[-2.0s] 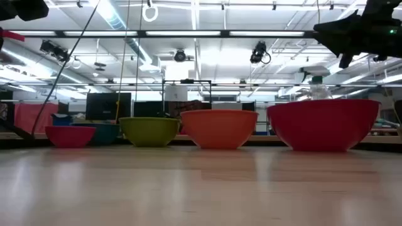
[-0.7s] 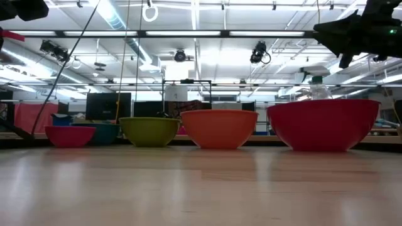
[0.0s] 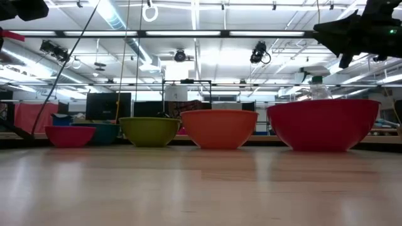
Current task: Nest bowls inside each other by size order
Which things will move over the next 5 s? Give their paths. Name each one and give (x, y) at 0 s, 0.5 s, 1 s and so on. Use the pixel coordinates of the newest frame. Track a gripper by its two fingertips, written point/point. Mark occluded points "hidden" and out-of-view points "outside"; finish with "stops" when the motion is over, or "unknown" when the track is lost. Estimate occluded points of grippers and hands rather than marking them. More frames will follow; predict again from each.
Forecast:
orange bowl: (219, 129) (219, 129) (219, 129) (219, 129) (219, 129) (219, 129) (219, 129) (219, 129) (219, 129) (218, 106) (272, 79)
robot's left gripper: outside outside (87, 16)/(77, 3) (95, 27)/(90, 14) (95, 26)/(93, 15) (99, 24)/(98, 15) (118, 25)/(121, 21) (136, 53)/(139, 47) (142, 71)/(145, 69) (143, 64)/(146, 61) (143, 62)/(145, 59)
robot's right gripper: (314, 28)/(312, 35) (314, 28)/(312, 35) (320, 13)/(318, 20) (290, 29)/(291, 35) (265, 41)/(267, 45) (244, 35)/(246, 39) (227, 65)/(229, 66) (216, 92)/(218, 89) (224, 132)/(224, 126) (223, 118)/(222, 117) (260, 80)/(260, 78)

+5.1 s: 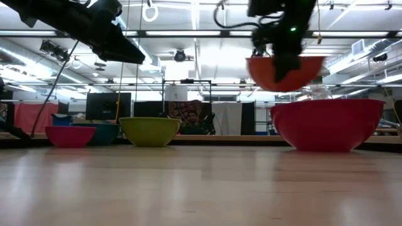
orange bowl: (285, 73) (302, 89) (319, 104) (329, 113) hidden hidden hidden hidden hidden hidden hidden
lime green bowl: (150, 132) (150, 132) (150, 132) (150, 132) (150, 132) (150, 132) (150, 132) (174, 115) (205, 94) (241, 75) (303, 69)
robot's left gripper: (143, 62)/(145, 58) (143, 60)/(145, 55) (143, 59)/(145, 55) (143, 63)/(146, 58) (137, 79)/(141, 75) (134, 110)/(137, 113) (143, 111)/(141, 123) (149, 123)/(148, 128) (170, 120)/(170, 120) (235, 72)/(235, 72) (299, 63)/(299, 63)
robot's right gripper: (277, 81)/(277, 80) (309, 103)/(309, 102) (316, 121)/(316, 120) (315, 114)/(315, 113) (294, 78)/(296, 77) (251, 77)/(252, 77) (245, 79)/(246, 79) (242, 74)/(242, 76) (258, 68)/(258, 69) (300, 48)/(302, 54) outside/(310, 3)

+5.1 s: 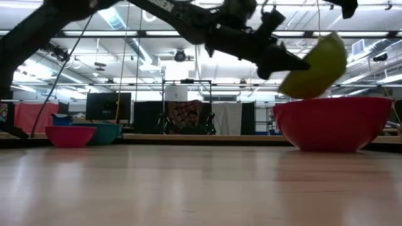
lime green bowl: (315, 68) (327, 91) hidden hidden hidden hidden hidden hidden hidden hidden hidden
robot's left gripper: (310, 65)/(310, 65) (317, 95)/(317, 96) (314, 91)/(317, 96) (298, 66)/(301, 68) (263, 85)/(261, 85) (236, 72)/(234, 70) (187, 73)/(186, 71) (136, 88)/(136, 87) (139, 86)/(140, 87) (143, 84)/(143, 85) (143, 84)/(143, 85)
robot's right gripper: outside outside outside outside (310, 38)/(311, 45) (305, 93)/(308, 95) (300, 110)/(301, 110) (301, 106)/(302, 107) (337, 108)/(338, 104) (327, 126)/(328, 118) (319, 108)/(319, 101)

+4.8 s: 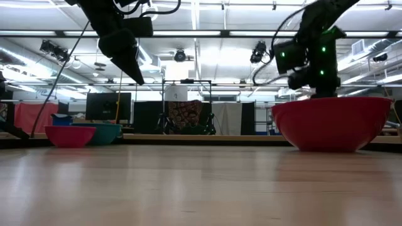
teal bowl: (97, 134) (97, 134) (97, 134) (97, 134) (97, 134) (107, 124) (181, 103) (254, 82) (314, 68) (321, 80) hidden
robot's left gripper: (143, 84)/(143, 85) (142, 85)/(141, 85) (116, 105)/(118, 107) (114, 109)/(116, 118) (102, 127)/(103, 135) (107, 134)/(107, 134) (201, 108)/(201, 108) (257, 74)/(257, 74) (311, 85)/(311, 85) (316, 99)/(316, 100) (320, 89)/(321, 93)
robot's right gripper: (326, 112)/(327, 104) (311, 125)/(310, 121) (301, 100)/(303, 96) (287, 80)/(290, 78) (278, 76)/(281, 74) (279, 74)/(281, 72) (301, 65)/(302, 68) (309, 41)/(311, 46) outside/(307, 8) (297, 8)/(298, 15) (297, 2)/(297, 10)

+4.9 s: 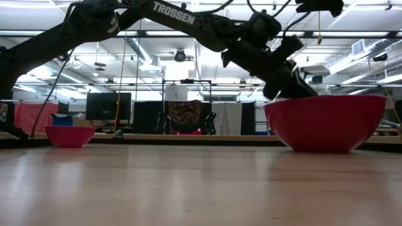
small pink bowl: (70, 136) (70, 136) (70, 136) (70, 136) (70, 136) (70, 136) (70, 136) (70, 136) (110, 119) (177, 90) (236, 79)
robot's left gripper: (318, 96)/(318, 101) (319, 82)/(323, 84) (310, 74)/(314, 76) (267, 87)/(268, 87) (215, 83)/(214, 83) (138, 91)/(138, 92) (77, 112)/(75, 119) (67, 122)/(67, 130) (60, 135)/(59, 138) (136, 119)/(135, 119) (227, 78)/(227, 78)
robot's right gripper: (296, 2)/(297, 11) (298, 1)/(298, 9) (299, 1)/(300, 9) (301, 7)/(302, 14) (298, 11)/(298, 18) (294, 15)/(294, 21) (290, 20)/(290, 26) (286, 19)/(286, 25) (283, 18)/(283, 24) (282, 21)/(283, 26) (289, 14)/(290, 21)

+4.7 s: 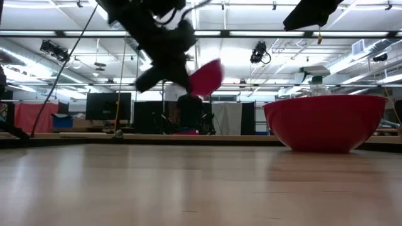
small pink bowl: (204, 78) (258, 79) (303, 84) (313, 98) hidden hidden hidden hidden hidden hidden hidden
robot's left gripper: (189, 94)/(188, 94) (249, 83)/(249, 84) (290, 100)/(290, 101) (298, 106)/(296, 109) (297, 102)/(289, 113) (284, 86)/(279, 96) (229, 74)/(228, 76) (193, 77)/(191, 76) (152, 47)/(150, 45) (122, 41)/(119, 37) (107, 40)/(104, 36)
robot's right gripper: (284, 25)/(285, 30) (293, 8)/(293, 15) (294, 6)/(294, 13) (293, 4)/(293, 12) (293, 4)/(293, 11) (293, 3)/(294, 10) outside/(304, 2) (311, 10)/(308, 21) (316, 10)/(313, 20) (311, 35)/(308, 44) (315, 45)/(312, 55)

